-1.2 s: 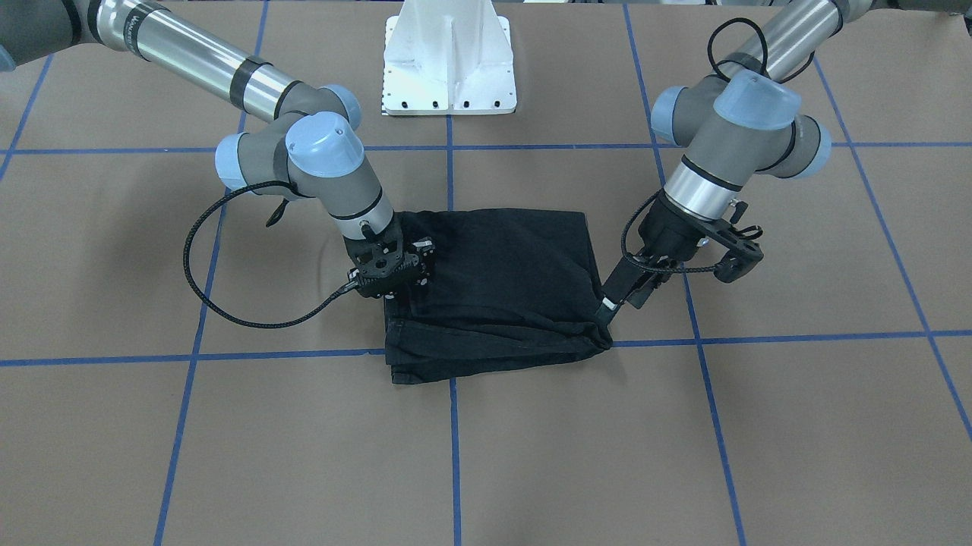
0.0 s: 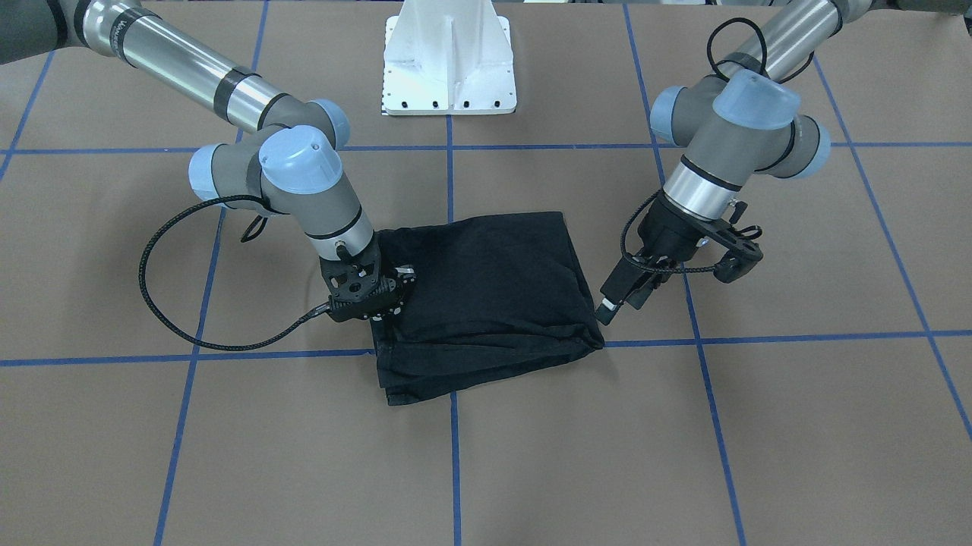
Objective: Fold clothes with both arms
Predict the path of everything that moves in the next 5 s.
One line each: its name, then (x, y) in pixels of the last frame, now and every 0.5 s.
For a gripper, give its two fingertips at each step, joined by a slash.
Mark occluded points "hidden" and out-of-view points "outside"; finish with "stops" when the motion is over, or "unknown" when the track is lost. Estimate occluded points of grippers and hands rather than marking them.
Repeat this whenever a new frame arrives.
robot's left gripper: (631, 308)/(601, 321) (641, 311)/(609, 321) (731, 326)/(686, 325) (885, 320)/(824, 309) (967, 298)/(898, 282) outside/(941, 264) outside/(967, 270) outside outside outside outside
robot's right gripper: (396, 323)/(393, 324) (400, 332)/(358, 346) (286, 361)/(220, 379) (117, 339)/(41, 354) (9, 297)/outside outside outside outside outside outside outside

